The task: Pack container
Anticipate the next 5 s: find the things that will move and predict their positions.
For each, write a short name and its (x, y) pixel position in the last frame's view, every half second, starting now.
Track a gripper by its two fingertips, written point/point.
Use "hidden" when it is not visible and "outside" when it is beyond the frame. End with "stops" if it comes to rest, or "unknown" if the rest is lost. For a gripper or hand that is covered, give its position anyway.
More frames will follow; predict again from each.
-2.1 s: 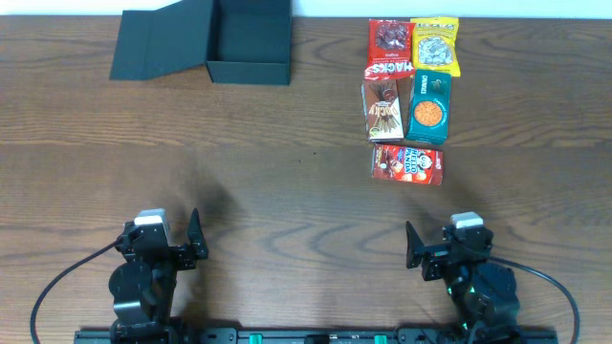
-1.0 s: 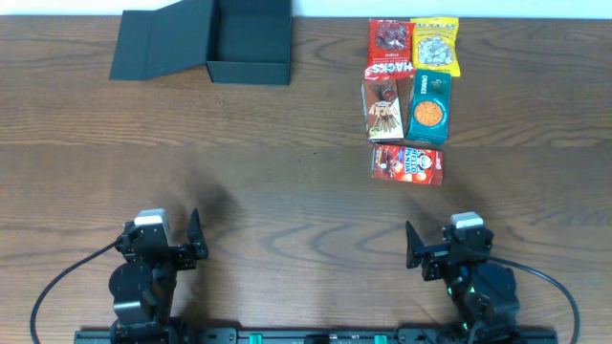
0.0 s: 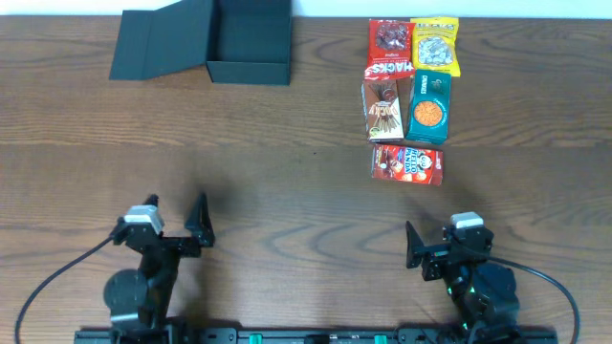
dark box with hinged lid: (208, 40) (208, 40) (208, 40) (208, 40) (208, 40) (208, 40) (208, 40) (210, 41) (221, 49) (242, 69) (272, 94)
robot's left gripper: (155, 191)/(201, 191) (178, 150)/(219, 149) (208, 60)/(241, 45) (251, 20)/(279, 3) (263, 63)/(292, 37) (241, 76)/(260, 45) (230, 81)/(245, 50) (234, 82)/(243, 63) (233, 87)/(235, 84) (233, 109)/(233, 108) (228, 124)/(229, 124)

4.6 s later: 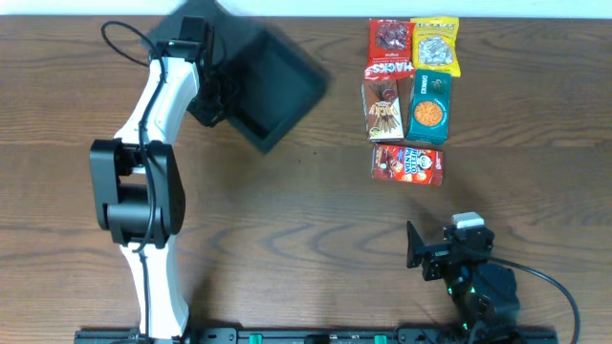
dark box with hinged lid: (247, 74) (278, 99) (296, 115) stops
robot's left gripper: (229, 113)/(229, 112) (236, 126)/(236, 125) (249, 134)/(250, 134) (234, 134)/(272, 133) (247, 134)/(259, 133) (249, 139)/(252, 139) (232, 141)/(273, 137) (227, 91)/(270, 84) (203, 62)/(246, 51) (202, 37)/(245, 26) (198, 29)/(241, 18)
robot's right gripper: (409, 223)/(457, 215) (409, 223)/(457, 215) (409, 223)/(457, 215) (409, 223)/(457, 215) (409, 223)/(457, 215) (409, 223)/(457, 215) (409, 223)/(457, 215) (409, 223)/(457, 215) (404, 204)/(454, 188) (414, 198)/(461, 177) (433, 109)/(480, 108)

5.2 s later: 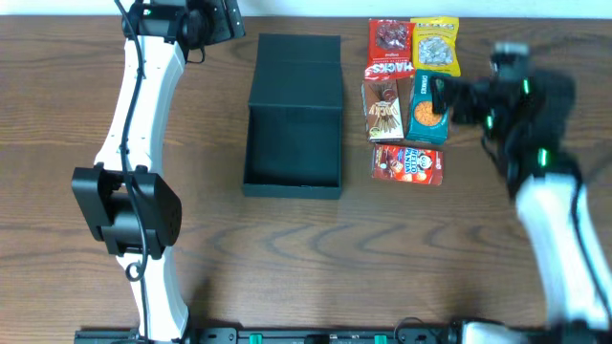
teal cookie box: (429, 106) (429, 106) (433, 98) (436, 89) (439, 81) (366, 95) (309, 118) (308, 136) (312, 147) (315, 154) (315, 154)
robot's left gripper: (195, 30)/(238, 19) (194, 34)/(237, 23) (191, 34)/(234, 23) (191, 34)/(234, 23) (187, 35)/(231, 24) (161, 47)/(205, 36) (151, 64)/(195, 52) (151, 71)/(195, 59) stops
robot's right gripper: (426, 74)/(469, 78) (417, 77)/(456, 86) (410, 100)/(449, 107) (412, 111)/(442, 114) (419, 84)/(448, 87) (332, 101)/(363, 97) (291, 132)/(319, 130) (298, 157)/(323, 157) (293, 163)/(337, 164) (305, 43)/(353, 36) (395, 20)/(427, 32)

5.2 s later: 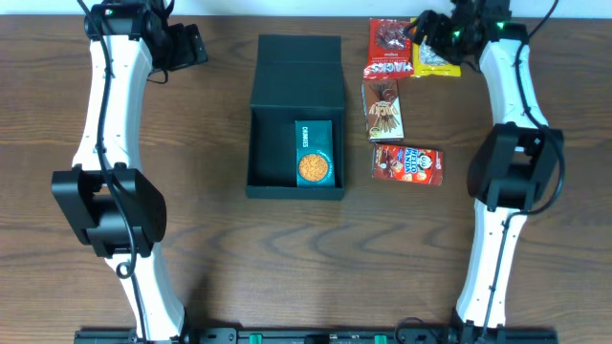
red Hacks candy bag: (390, 49) (390, 49) (389, 49) (388, 49) (388, 46) (362, 48) (297, 76) (279, 115) (283, 136) (264, 137) (265, 151)
robot's left gripper: (154, 65)/(198, 53) (154, 63)/(198, 51) (154, 63)/(198, 51) (154, 63)/(198, 51) (154, 63)/(198, 51) (149, 61)/(192, 47) (125, 65)/(168, 48) (130, 67)/(172, 50) (134, 89)/(176, 70) stops
robot's right gripper: (399, 36)/(423, 52) (389, 54)/(410, 74) (392, 58)/(413, 75) (397, 69)/(400, 72) (392, 68)/(392, 68) (379, 20)/(379, 20) (288, 84)/(288, 84) (280, 116)/(280, 116) (276, 135)/(276, 135) (259, 130)/(259, 130) (265, 147)/(265, 147)

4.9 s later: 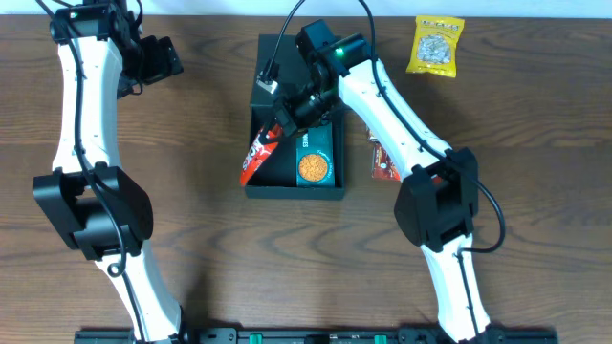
red Hacks candy bag: (262, 151) (285, 154) (289, 151) (289, 151) (282, 154) stops
robot's left gripper: (134, 86)/(176, 69) (134, 85)/(176, 68) (134, 85)/(176, 68) (134, 85)/(176, 68) (134, 85)/(176, 68) (134, 85)/(176, 68) (134, 85)/(176, 68) (134, 85)/(176, 68) (136, 84)/(178, 67) (137, 76)/(178, 59) (137, 74)/(178, 57)
robot's right gripper: (262, 145)/(262, 145) (296, 158)/(311, 154) (311, 152)/(326, 146) (316, 143)/(316, 143) (303, 171)/(303, 171) (294, 174)/(294, 174) (293, 171)/(293, 171) (299, 78)/(299, 78) (446, 43)/(454, 47) (447, 45)/(458, 59) (442, 56)/(450, 70)

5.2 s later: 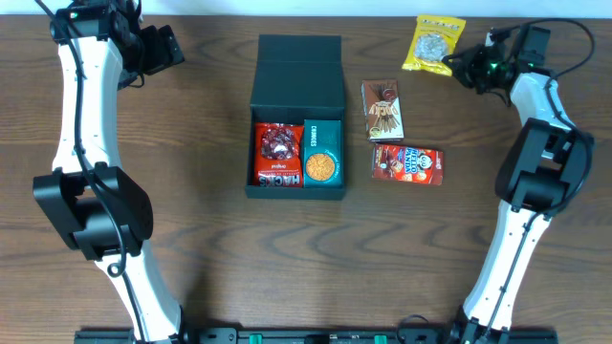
yellow candy bag: (433, 45) (411, 29) (351, 60) (293, 95) (278, 104) (279, 108) (279, 116) (282, 120) (286, 132) (287, 140) (286, 140)
robot's left gripper: (137, 74)/(178, 56) (135, 74)/(177, 56) (134, 74)/(176, 57) (135, 79)/(177, 63) (135, 82)/(178, 66) stops
robot's right gripper: (442, 61)/(443, 63) (440, 20)/(440, 20) (334, 49)/(334, 49) (288, 100)/(288, 100) (275, 115)/(275, 115) (290, 130)/(290, 130) (290, 141)/(290, 141) (291, 141)/(291, 141) (296, 156)/(296, 156) (301, 159)/(301, 159) (303, 162)/(303, 162)

